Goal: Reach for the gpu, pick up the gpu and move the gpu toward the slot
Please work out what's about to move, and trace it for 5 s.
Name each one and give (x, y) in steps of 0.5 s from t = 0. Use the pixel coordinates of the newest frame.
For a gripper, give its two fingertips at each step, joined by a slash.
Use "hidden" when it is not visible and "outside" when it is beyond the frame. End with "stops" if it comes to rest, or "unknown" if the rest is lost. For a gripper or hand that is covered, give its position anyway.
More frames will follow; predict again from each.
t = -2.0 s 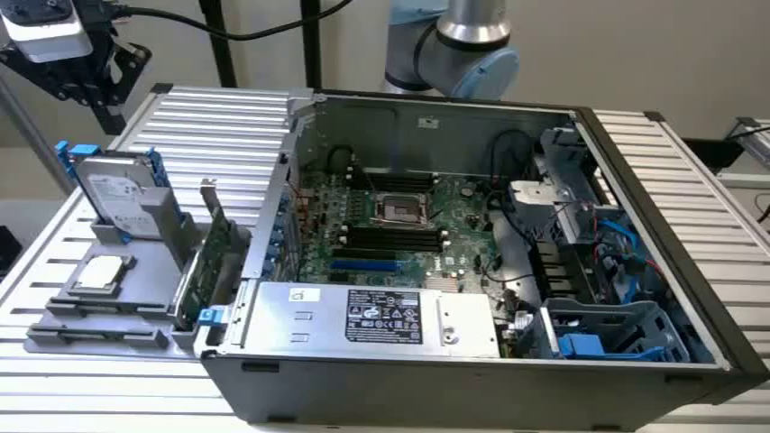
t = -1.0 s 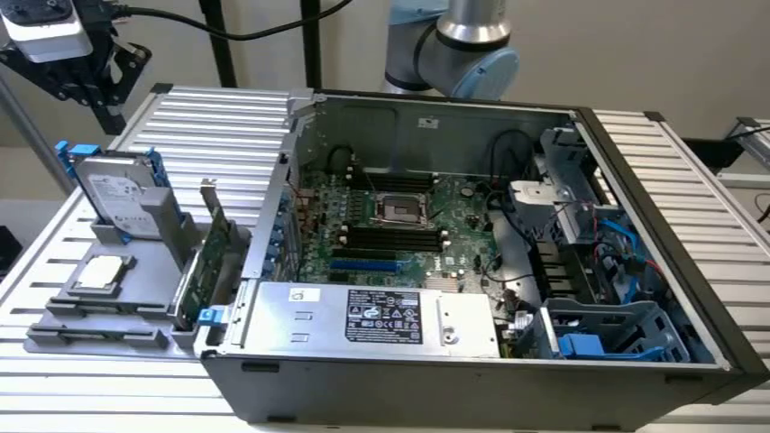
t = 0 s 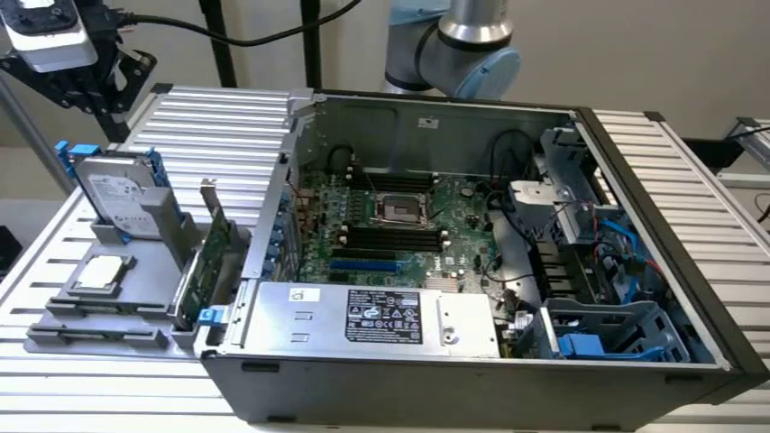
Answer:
gripper: (121, 140)/(121, 140) (125, 152)/(124, 151) (129, 164)/(128, 164) (140, 178)/(139, 178) (152, 191)/(152, 191) (163, 204)/(162, 204) (170, 212)/(169, 212) stops

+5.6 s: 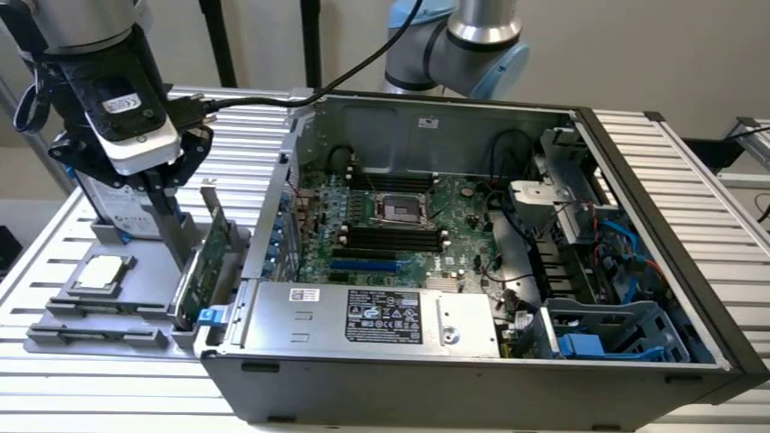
gripper: (170, 213)/(170, 213) (171, 215)/(171, 215) (173, 215)/(169, 215) (184, 215)/(155, 215) (189, 219)/(150, 219) (190, 225)/(152, 224) (191, 231)/(154, 230) (193, 236)/(156, 235) (196, 242)/(160, 240) (198, 247)/(163, 245) (200, 252)/(166, 250)

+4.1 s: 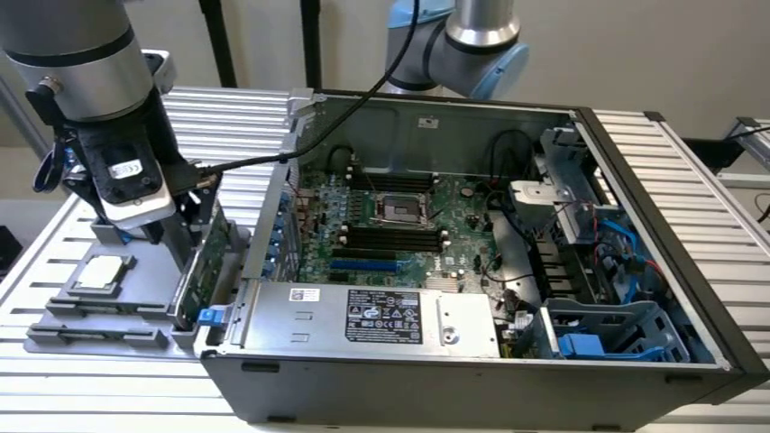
gripper: (196, 243)/(160, 241) (198, 248)/(163, 246) (200, 253)/(166, 251) (203, 256)/(170, 254) (207, 258)/(174, 256) (210, 262)/(177, 260) (212, 265)/(180, 263) (213, 266)/(181, 264) (210, 267)/(186, 265) stops

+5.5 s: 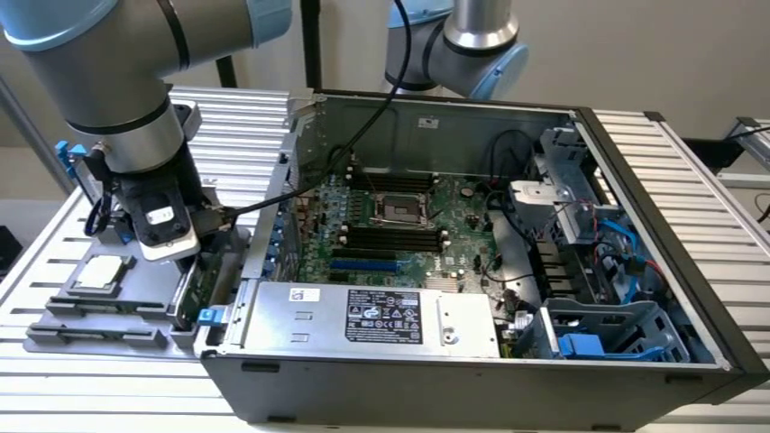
green graphics card: (201, 266) (201, 266) (201, 266) (200, 264) (198, 262) (197, 260) (193, 253) (189, 247) (185, 239) (180, 231) (176, 221)
gripper: (206, 267)/(192, 266) (206, 267)/(192, 266) (206, 267)/(192, 266) (205, 266)/(191, 265) (204, 264)/(191, 263) (203, 261)/(189, 260) (201, 256)/(187, 255) (198, 249)/(183, 248) (193, 238)/(178, 237) (188, 225)/(172, 223) (184, 210)/(168, 209)

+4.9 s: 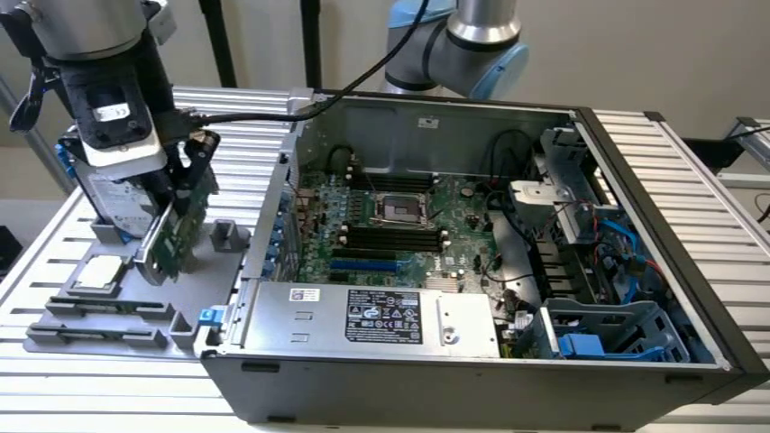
green graphics card: (177, 224) (175, 210) (178, 196) (188, 180) (206, 170) (227, 162) (251, 161) (274, 161) (299, 163) (324, 166) (349, 169)
gripper: (184, 213)/(168, 212) (183, 198)/(166, 197) (186, 182)/(169, 180) (197, 164)/(179, 163) (215, 148)/(196, 146) (238, 138)/(219, 136) (264, 134)/(245, 133) (290, 135)/(271, 133) (316, 137)/(297, 135) (341, 141)/(323, 139) (366, 146)/(348, 144)

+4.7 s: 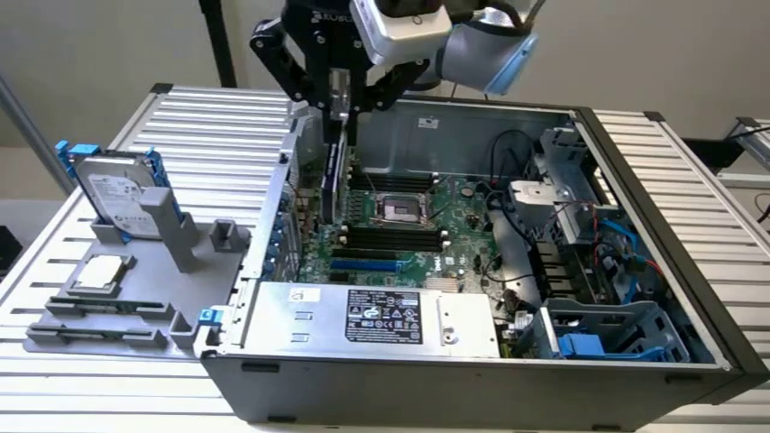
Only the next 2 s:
green graphics card: (334, 167) (358, 171) (382, 174) (406, 178) (425, 180)
gripper: (351, 143)/(333, 141) (375, 148)/(358, 146) (398, 154)/(381, 153) (420, 159)/(403, 158) (436, 161)/(419, 159)

